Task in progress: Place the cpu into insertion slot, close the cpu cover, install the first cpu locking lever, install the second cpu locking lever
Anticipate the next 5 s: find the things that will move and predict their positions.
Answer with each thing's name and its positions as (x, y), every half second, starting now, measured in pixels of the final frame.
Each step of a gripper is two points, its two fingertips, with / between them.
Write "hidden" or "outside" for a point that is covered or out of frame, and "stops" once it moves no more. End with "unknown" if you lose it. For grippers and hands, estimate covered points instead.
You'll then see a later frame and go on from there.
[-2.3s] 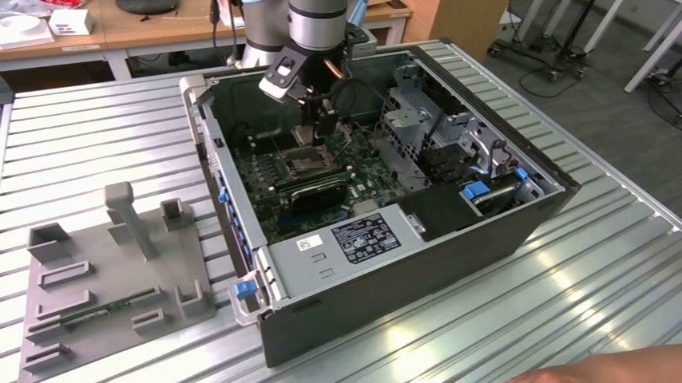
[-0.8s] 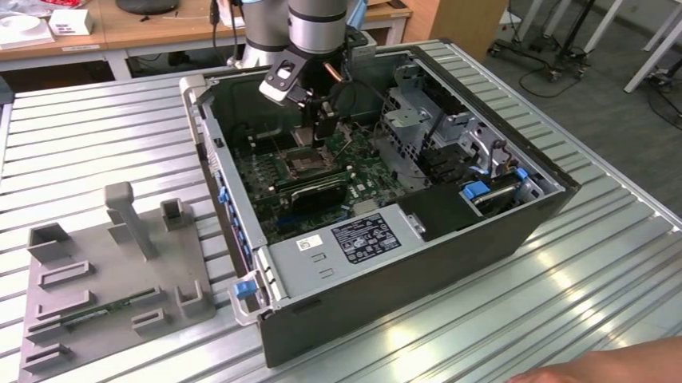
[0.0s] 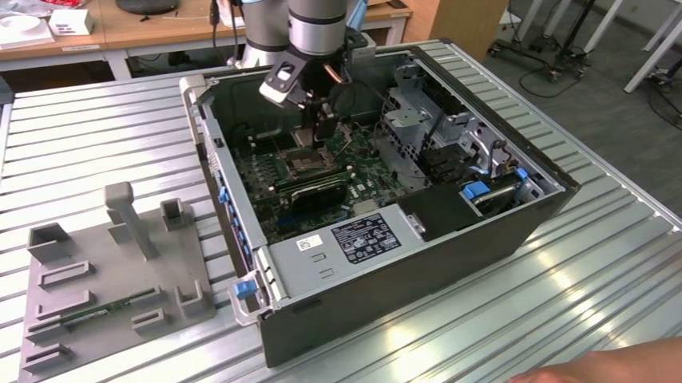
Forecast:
silver CPU chip: (307, 136) (307, 138) (307, 142) (307, 145) (307, 146) (307, 146) (307, 147) (308, 149) (308, 151) stops
gripper: (320, 152)/(311, 135) (320, 153)/(311, 136) (320, 155)/(311, 139) (320, 158)/(311, 142) (320, 160)/(311, 144) (320, 160)/(311, 144) (320, 161)/(311, 144) (320, 163)/(311, 146) (320, 164)/(311, 148) (319, 165)/(310, 149) (319, 169)/(309, 153)

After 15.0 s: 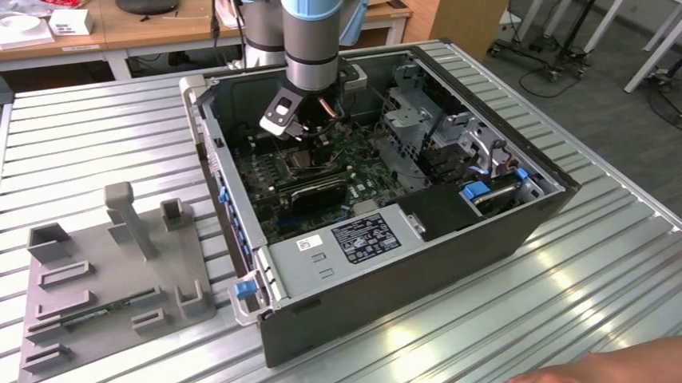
gripper: (318, 173)/(308, 154) (318, 173)/(308, 154) (318, 172)/(308, 153) (319, 170)/(309, 152) (319, 168)/(309, 150) (319, 167)/(309, 148) (319, 166)/(309, 147) (319, 166)/(309, 147) (317, 163)/(311, 151) (315, 160)/(312, 155) (314, 157)/(314, 157)

